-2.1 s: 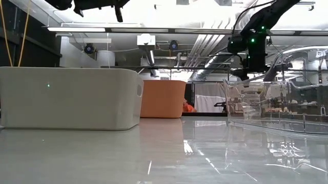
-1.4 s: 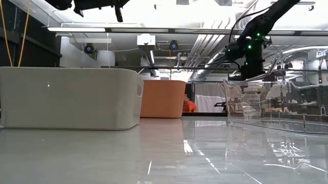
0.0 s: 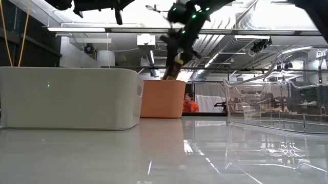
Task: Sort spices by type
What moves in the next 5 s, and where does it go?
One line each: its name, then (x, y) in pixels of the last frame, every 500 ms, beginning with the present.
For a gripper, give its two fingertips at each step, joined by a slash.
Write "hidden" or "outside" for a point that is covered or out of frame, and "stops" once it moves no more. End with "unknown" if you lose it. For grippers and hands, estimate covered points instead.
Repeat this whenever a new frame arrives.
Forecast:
robot's right gripper: (167, 67)/(175, 69) (165, 90)/(173, 90) (160, 90)/(172, 91) (166, 76)/(174, 77) (178, 81)/(178, 81) (180, 90)/(180, 90) (175, 94)/(175, 94) (176, 95)/(176, 95) (170, 94)/(170, 94) (163, 92)/(163, 92) (173, 91)/(173, 91)

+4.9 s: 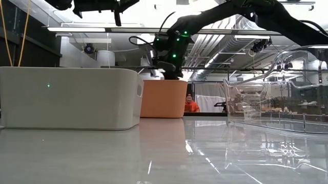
white-capped spice jar: (252, 102) (252, 102) (252, 102) (252, 102) (252, 102) (251, 95) (246, 56) (248, 61) (243, 81) (241, 90) (243, 95)
robot's left gripper: outside (140, 9)/(140, 9) stops
robot's right gripper: (166, 93)/(166, 93) (201, 75)/(201, 75) (242, 74)/(243, 74) (237, 87)/(258, 89) (241, 101)/(263, 100) (248, 105)/(259, 104) (239, 58)/(247, 63) (258, 52)/(251, 58) (244, 85)/(234, 87) (246, 95)/(237, 96) (241, 89)/(229, 91)

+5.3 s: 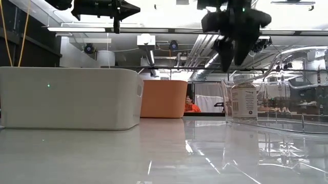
robot's right gripper: (237, 66)/(224, 71) (293, 6)/(292, 31) outside outside outside outside outside (301, 61)/(289, 66) (277, 93)/(265, 95) (275, 91)/(257, 94) (266, 42)/(257, 58)

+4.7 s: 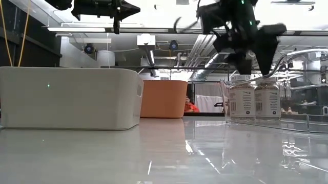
green-capped spice jar: hidden hidden hidden hidden hidden hidden hidden (125, 42) (131, 68) (135, 77) (139, 84)
white plastic bin: (70, 99) (70, 99) (70, 99) (70, 99) (70, 99) (70, 99) (70, 99) (70, 99) (75, 99) (80, 99) (87, 99)
robot's left gripper: (140, 10)/(140, 10) (139, 16)/(139, 16) outside outside outside outside outside outside (76, 2)/(76, 2) (113, 59)/(113, 59) (121, 85)/(121, 85)
robot's right gripper: (265, 77)/(249, 83) (297, 25)/(292, 46) outside outside outside outside outside (123, 12)/(132, 28) (135, 70)/(139, 75) (134, 69)/(137, 73) (142, 71)/(143, 76)

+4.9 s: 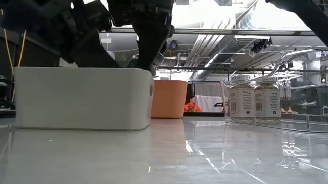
green-capped spice jar: (138, 80) (140, 93) (144, 94) stops
green-capped spice jar: hidden hidden hidden hidden hidden hidden hidden hidden (101, 4) (107, 55) (113, 86)
white plastic bin: (84, 99) (95, 99) stops
robot's left gripper: (121, 78)/(121, 78) (126, 88)/(126, 88) (102, 71)/(102, 71) outside outside outside outside outside (92, 4)/outside (105, 71)/(97, 69) (120, 90)/(114, 89)
robot's right gripper: (141, 70)/(142, 75) (130, 65)/(136, 73) (136, 40)/(141, 51) (169, 6)/(170, 19) (171, 2)/(175, 13) outside/(178, 10) (176, 2)/(180, 12) outside outside outside outside

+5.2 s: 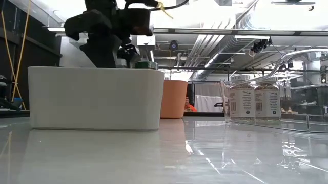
robot's left gripper: (127, 89)/(116, 87) (125, 70)/(111, 65) (87, 42)/(81, 23) (87, 23)/(86, 19) (83, 32)/(83, 32) stops
robot's right gripper: outside outside outside outside outside outside (261, 36)/(261, 36) (254, 43)/(254, 43) (254, 56)/(254, 56) (253, 62)/(253, 62) (253, 62)/(253, 62)

